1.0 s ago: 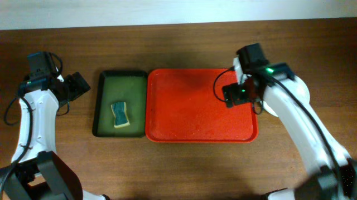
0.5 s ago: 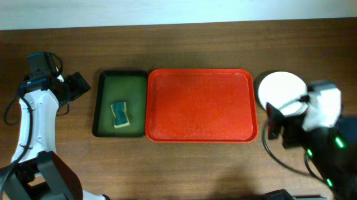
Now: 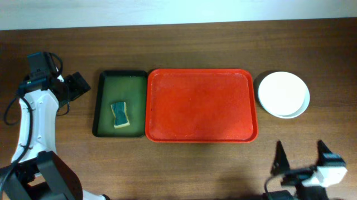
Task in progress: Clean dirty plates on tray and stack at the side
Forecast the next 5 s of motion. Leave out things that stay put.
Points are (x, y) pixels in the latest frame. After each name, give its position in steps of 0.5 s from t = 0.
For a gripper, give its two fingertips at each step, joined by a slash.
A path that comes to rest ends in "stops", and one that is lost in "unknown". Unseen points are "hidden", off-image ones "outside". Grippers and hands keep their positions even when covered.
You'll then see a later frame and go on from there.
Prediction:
robot's left gripper: (60, 102)/(84, 86) (60, 102)/(84, 86) (60, 102)/(84, 86) (60, 102)/(84, 86) (60, 102)/(84, 86) (49, 94)/(75, 76) (72, 137)/(99, 121) (84, 170)/(111, 155) (77, 122)/(106, 117) (88, 128)/(118, 125) (93, 125)/(124, 127)
robot's right gripper: (276, 136)/(315, 135) (254, 116)/(284, 114) (250, 121)/(279, 118) stops

